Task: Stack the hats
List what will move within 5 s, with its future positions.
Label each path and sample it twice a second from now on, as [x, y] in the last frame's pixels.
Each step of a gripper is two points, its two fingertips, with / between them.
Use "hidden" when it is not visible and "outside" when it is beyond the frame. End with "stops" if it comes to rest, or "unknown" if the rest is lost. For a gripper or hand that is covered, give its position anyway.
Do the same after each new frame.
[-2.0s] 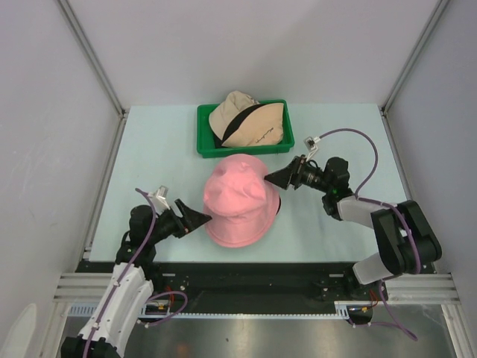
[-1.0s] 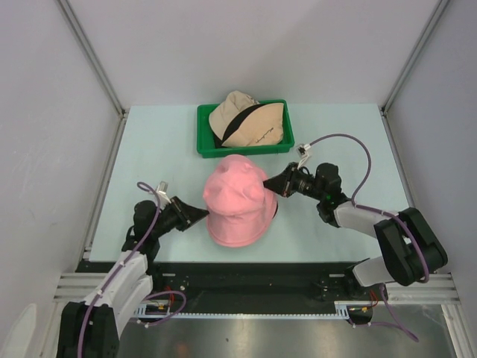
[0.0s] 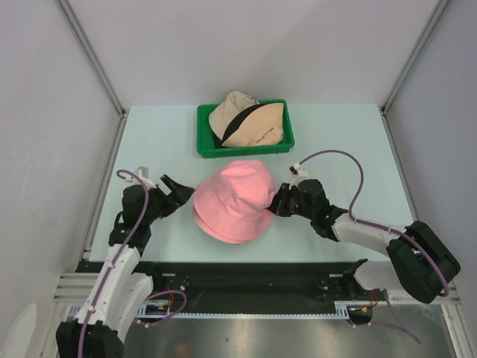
pink bucket hat: [234, 201] [235, 201] [234, 201] [235, 203] [236, 207] [234, 205] [232, 204] [225, 195] stops
robot's left gripper: [176, 200]/[192, 189] [176, 201]/[189, 192] [189, 193]/[198, 189] [203, 198]/[204, 198] [205, 203]/[205, 203] [206, 197]/[206, 197] [204, 192]/[204, 192] [201, 182]/[201, 182] [199, 181]/[199, 181] [202, 177]/[202, 177] [187, 169]/[207, 164]
robot's right gripper: [264, 204]/[264, 204] [266, 205]/[266, 205] [263, 207]/[263, 207] [263, 207]/[263, 207] [264, 209]/[264, 209] [260, 215]/[262, 215] [281, 198]/[297, 199] [269, 197]/[280, 196] [259, 195]/[267, 194] [253, 197]/[258, 195] [251, 200]/[251, 200]

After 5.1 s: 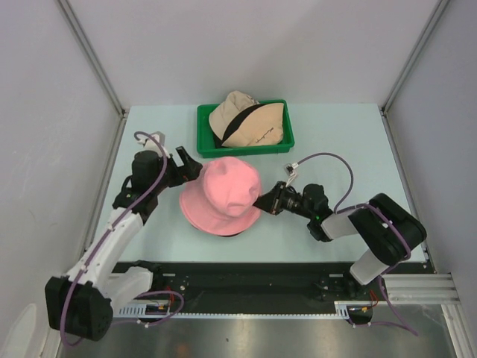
robot's left gripper: [179, 171]/[200, 165] [167, 196]/[188, 187] [188, 203]/[193, 200] [196, 200]/[196, 200] [195, 198]/[195, 198] [194, 197]/[194, 197] [194, 197]/[194, 197] [194, 197]/[194, 197] [193, 196]/[193, 196] [177, 204]/[195, 193] [150, 177]/[172, 168]
robot's right gripper: [250, 201]/[250, 201] [250, 202]/[250, 202] [249, 202]/[249, 202] [252, 202]/[252, 202] [253, 206]/[262, 203] [264, 177]/[275, 174] [257, 179]/[262, 175] [258, 178]/[258, 178] [256, 183]/[256, 183] [273, 177]/[286, 177] [282, 140]/[300, 140]

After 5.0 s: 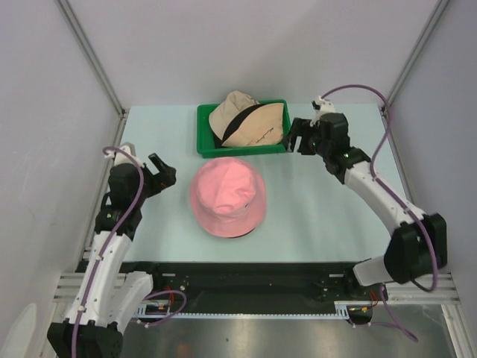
peach bucket hat: [256, 127] [256, 127] [256, 127] [262, 99] [293, 97] [285, 140] [273, 151] [260, 161] [249, 170] [239, 177] [229, 185]
robot's left gripper: [150, 180]/[173, 169] [146, 172]/[171, 166] [147, 173]/[172, 167] [150, 159]/[175, 154] [197, 138]/[219, 145] [229, 137]/[243, 149] [250, 148]/[257, 159] [243, 165]/[243, 165] [210, 182]/[210, 182] [192, 189]/[192, 189] [184, 206]/[184, 206]
robot's right gripper: [283, 141]/[302, 142] [267, 130]/[284, 131] [274, 139]/[277, 139] [279, 101]/[279, 101] [305, 92]/[305, 92] [304, 140]/[304, 140] [297, 153]/[297, 153] [292, 155]/[292, 155] [259, 165]/[259, 165] [238, 166]/[238, 166] [245, 149]/[261, 137]

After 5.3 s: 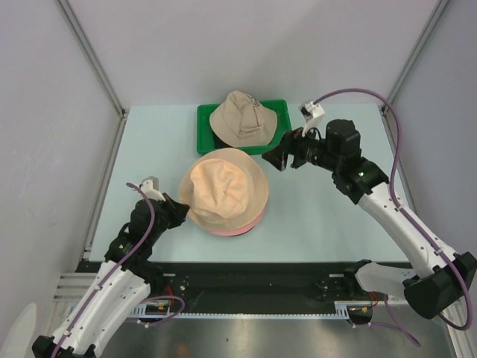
peach bucket hat: [224, 189] [224, 189] [225, 189] [225, 190] [226, 191] [226, 189] [230, 185] stops
robot's left gripper: [187, 206]/[187, 206] [189, 205]/[189, 205] [190, 205]/[190, 205] [192, 203]/[192, 203] [194, 198]/[194, 198] [197, 180]/[197, 180] [169, 179]/[188, 166] [178, 204]/[194, 195] [192, 215]/[205, 209] [198, 210]/[208, 206] [199, 209]/[208, 205]
robot's right gripper: [263, 154]/[278, 147] [258, 173]/[270, 168] [255, 175]/[256, 174] [257, 180]/[257, 180] [256, 183]/[256, 183] [252, 196]/[253, 196] [265, 199]/[280, 196] [253, 154]/[266, 148] [249, 150]/[257, 143] [251, 151]/[253, 150] [255, 157]/[255, 157]

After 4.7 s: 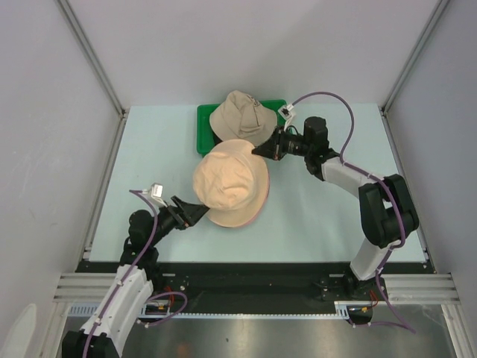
robot's left gripper: [198, 209]/[208, 205] [199, 209]/[208, 205] [199, 213]/[208, 209] [200, 211]/[208, 207] [202, 204]/[202, 204] [204, 201]/[204, 201] [201, 202]/[201, 202] [200, 202]/[200, 202] [180, 217]/[197, 206] [154, 202]/[173, 188] [149, 204]/[170, 190]
robot's right gripper: [253, 151]/[253, 151] [255, 160]/[255, 160] [256, 161]/[256, 161] [255, 161]/[255, 161] [255, 165]/[255, 165] [257, 170]/[257, 170] [258, 172]/[258, 172] [255, 174]/[255, 174] [282, 168]/[301, 169] [270, 128]/[289, 128] [253, 130]/[271, 130]

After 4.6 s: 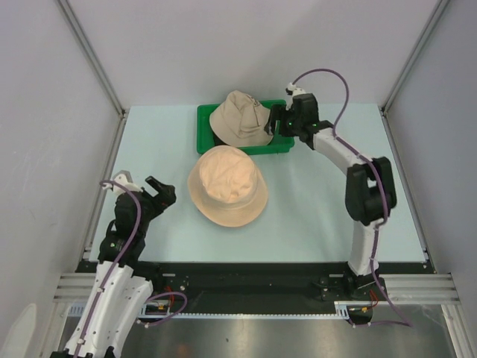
beige bucket hat: [243, 120] [242, 120] [249, 99] [263, 67] [245, 117] [231, 148] [227, 159] [226, 164] [225, 166] [224, 171] [223, 175]
robot's left gripper: [152, 201]/[171, 187] [149, 204]/[170, 191] [134, 191]/[159, 179] [139, 188]/[164, 179] [161, 183]/[183, 180] [185, 188]/[200, 185] [197, 188]/[205, 184] [195, 182]/[203, 176] [196, 176]/[198, 174] [193, 183]/[193, 183] [190, 189]/[190, 189]
robot's right gripper: [266, 129]/[283, 129] [254, 131]/[270, 130] [264, 124]/[264, 124] [270, 51]/[270, 51] [239, 112]/[239, 112] [244, 150]/[244, 150] [235, 170]/[235, 170] [234, 175]/[234, 175] [234, 182]/[234, 182] [243, 192]/[244, 191] [274, 169]/[292, 168]

